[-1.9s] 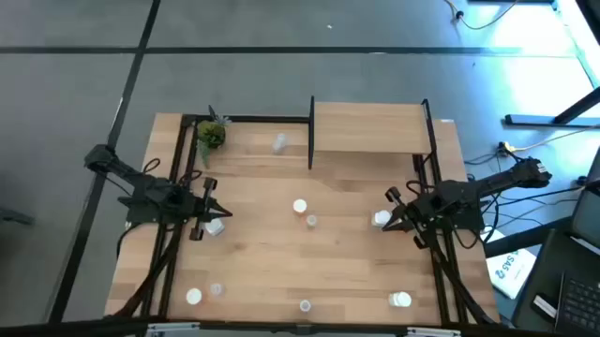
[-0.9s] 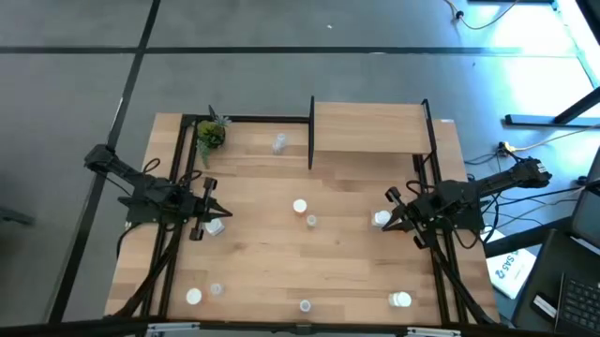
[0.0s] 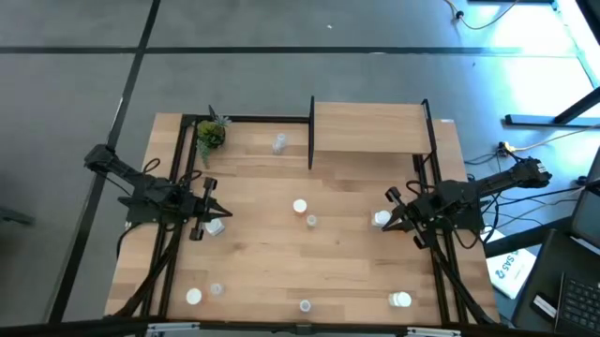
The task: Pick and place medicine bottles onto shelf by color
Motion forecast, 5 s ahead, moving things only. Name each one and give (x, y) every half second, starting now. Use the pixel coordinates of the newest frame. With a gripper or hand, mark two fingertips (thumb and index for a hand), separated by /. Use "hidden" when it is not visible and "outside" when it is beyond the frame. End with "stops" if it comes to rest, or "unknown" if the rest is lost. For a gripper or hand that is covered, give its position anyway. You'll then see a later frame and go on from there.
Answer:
robot's left gripper: (233, 216)/(233, 216) (233, 212)/(233, 212) (231, 199)/(231, 199) (239, 207)/(239, 207) (227, 226)/(227, 226) (225, 228)/(225, 228) (219, 229)/(219, 229) (220, 229)/(220, 229) (217, 227)/(218, 229) (209, 220)/(216, 233) (205, 215)/(216, 232)
robot's right gripper: (383, 231)/(382, 229) (383, 231)/(383, 229) (381, 226)/(380, 225) (378, 218)/(377, 217) (364, 219)/(363, 218) (352, 203)/(352, 202) stops

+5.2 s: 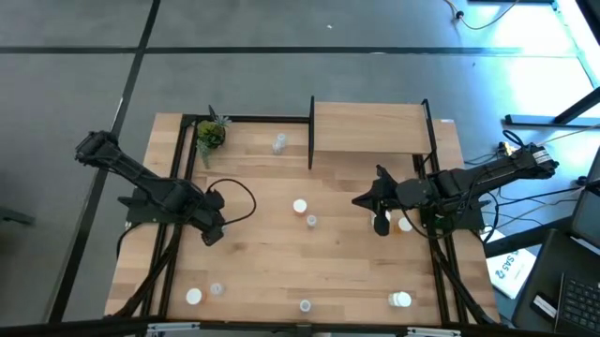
white square medicine bottle: (215, 227) hidden hidden hidden hidden hidden (241, 206) (269, 180) (296, 153) (305, 140) (302, 170)
robot's left gripper: (205, 214)/(216, 230) (209, 215)/(219, 232) (211, 218)/(221, 234) (213, 218)/(221, 230) (216, 221)/(221, 228) (224, 217)/(228, 224) (241, 198)/(245, 207) (269, 169)/(272, 179) (298, 145)/(299, 156) (306, 132)/(306, 142) (305, 165)/(303, 175)
robot's right gripper: (352, 203)/(352, 202) (352, 203)/(352, 202) (352, 203)/(352, 202) (352, 203)/(352, 202) (352, 203)/(352, 202) (352, 203)/(352, 202) (352, 203)/(352, 202) (352, 203)/(352, 202) (351, 202)/(351, 201) (354, 178)/(354, 177) (353, 188)/(353, 187)

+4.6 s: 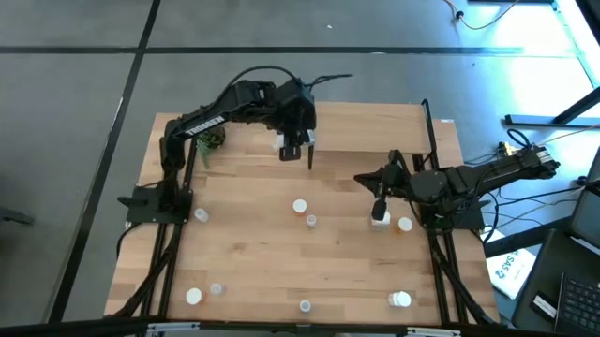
white square medicine bottle: (306, 138) (301, 179) (297, 215) (293, 232) (292, 234) (291, 235) (290, 235) (290, 235) (290, 235) hidden (290, 235)
robot's left gripper: (308, 134)/(307, 144) (303, 176)/(302, 187) (291, 218)/(291, 228) (292, 227)/(292, 236) (292, 228)/(292, 238) (292, 227)/(293, 237) (292, 228)/(293, 239) (292, 227)/(294, 242) (291, 223)/(293, 243) (293, 223)/(294, 245) (276, 230)/(279, 255)
robot's right gripper: (354, 179)/(354, 177) (353, 192)/(354, 191) (357, 206)/(357, 205) (360, 219)/(359, 217) stops

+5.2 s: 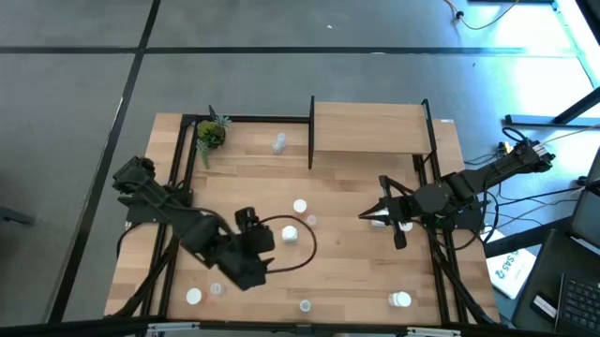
robot's left gripper: (269, 232)/(273, 257) (262, 234)/(268, 259) (257, 230)/(264, 255) (245, 233)/(254, 257) (235, 245)/(242, 271) (229, 251)/(233, 278) stops
robot's right gripper: (359, 218)/(359, 217) (360, 222)/(359, 220) (355, 217)/(354, 202) (344, 219)/(343, 203) (319, 243)/(315, 228) (306, 248)/(303, 233) (306, 247)/(303, 236) (306, 249)/(301, 230) (294, 245)/(291, 227) (289, 245)/(286, 227) (289, 242)/(286, 225)

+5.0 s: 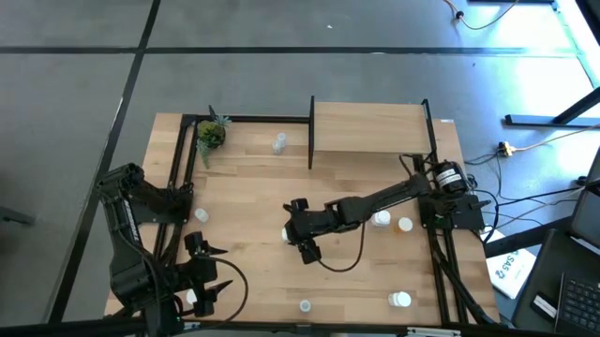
white square medicine bottle: (290, 235) (290, 235) (290, 235) (290, 235) (287, 236) (288, 235) (296, 228) (315, 212) (340, 194) (364, 176) (378, 152)
robot's left gripper: (227, 253)/(232, 280) (227, 253)/(232, 280) (228, 253)/(233, 279) (228, 253)/(233, 279) (228, 253)/(233, 279) (227, 253)/(232, 280) (228, 253)/(232, 280) (233, 242)/(239, 268) (242, 227)/(249, 252) (246, 216)/(255, 240) (253, 196)/(264, 219)
robot's right gripper: (289, 242)/(286, 225) (289, 241)/(286, 225) (289, 240)/(287, 226) (289, 239)/(287, 227) (287, 241)/(284, 228) (287, 243)/(284, 230) (298, 234)/(296, 219) (321, 214)/(321, 199) (333, 206)/(336, 191) (365, 186)/(371, 171) (375, 156)/(382, 142)

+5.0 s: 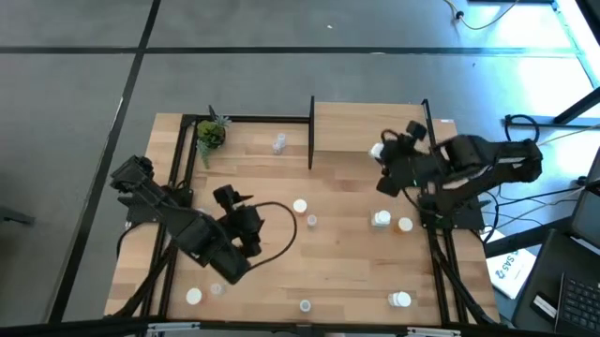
white square medicine bottle: (378, 152) (385, 146) (374, 150) (347, 130) (329, 117) (328, 112) stops
human hand: outside outside outside outside (373, 332)/(376, 322) (369, 320)/(372, 307) (369, 319)/(372, 305) (368, 316)/(371, 302) (370, 310)/(376, 301) (377, 330)/(376, 314) outside
robot's left gripper: (253, 196)/(264, 219) (257, 181)/(267, 202) (257, 177)/(268, 198) (258, 172)/(269, 193) (257, 164)/(268, 185) (256, 166)/(267, 186) stops
robot's right gripper: (375, 156)/(382, 142) (382, 150)/(388, 137) (370, 153)/(374, 139) (343, 132)/(344, 119) (326, 120)/(327, 108) (326, 115)/(327, 103) (326, 115)/(327, 103) (326, 116)/(327, 102) (329, 111)/(330, 97) (328, 116)/(329, 101) (335, 137)/(333, 123)

